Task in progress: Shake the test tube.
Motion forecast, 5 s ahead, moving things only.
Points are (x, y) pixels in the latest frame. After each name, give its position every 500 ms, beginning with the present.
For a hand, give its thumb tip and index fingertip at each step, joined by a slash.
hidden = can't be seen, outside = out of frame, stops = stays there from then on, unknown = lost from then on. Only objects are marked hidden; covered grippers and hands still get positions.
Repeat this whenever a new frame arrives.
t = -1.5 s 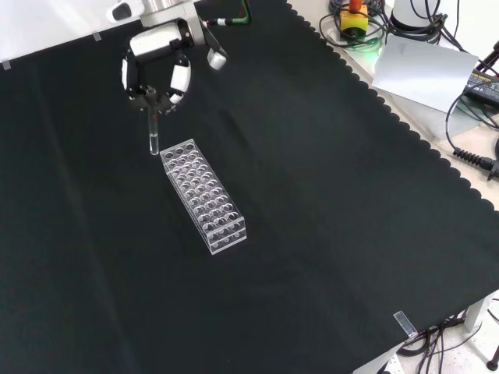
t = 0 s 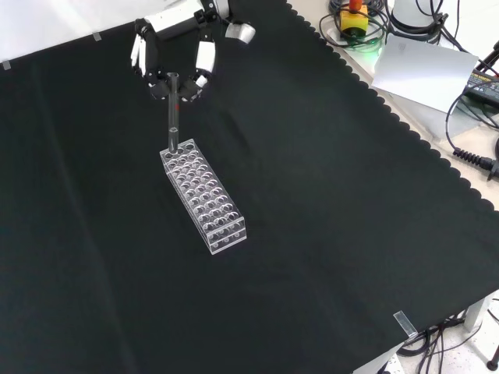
clear glass test tube: (173, 113) (159, 78) (145, 42) (142, 42) (160, 81) (184, 115) (175, 104) (151, 65) (138, 39) (144, 59) (152, 76)
robot hand: (182, 94)/(165, 91) (168, 61)/(152, 58) (154, 28)/(139, 24) (151, 29)/(136, 24) (169, 66)/(153, 62) (193, 99)/(176, 97) (183, 87)/(168, 84) (161, 52)/(145, 49) (148, 28)/(132, 23) (154, 46)/(138, 42) (162, 63)/(146, 59)

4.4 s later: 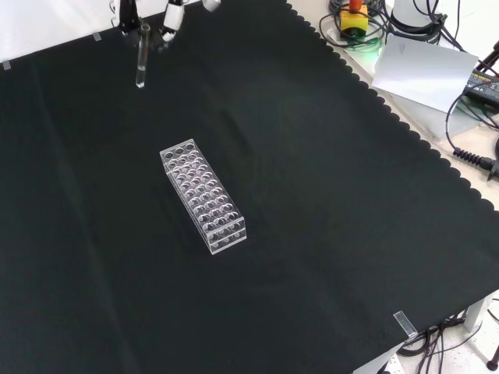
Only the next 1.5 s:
clear glass test tube: (143, 55) (151, 73) (159, 90) (165, 104)
robot hand: (152, 43)/(136, 39) (160, 59)/(145, 56) (169, 76)/(153, 72) (175, 89)/(159, 86)

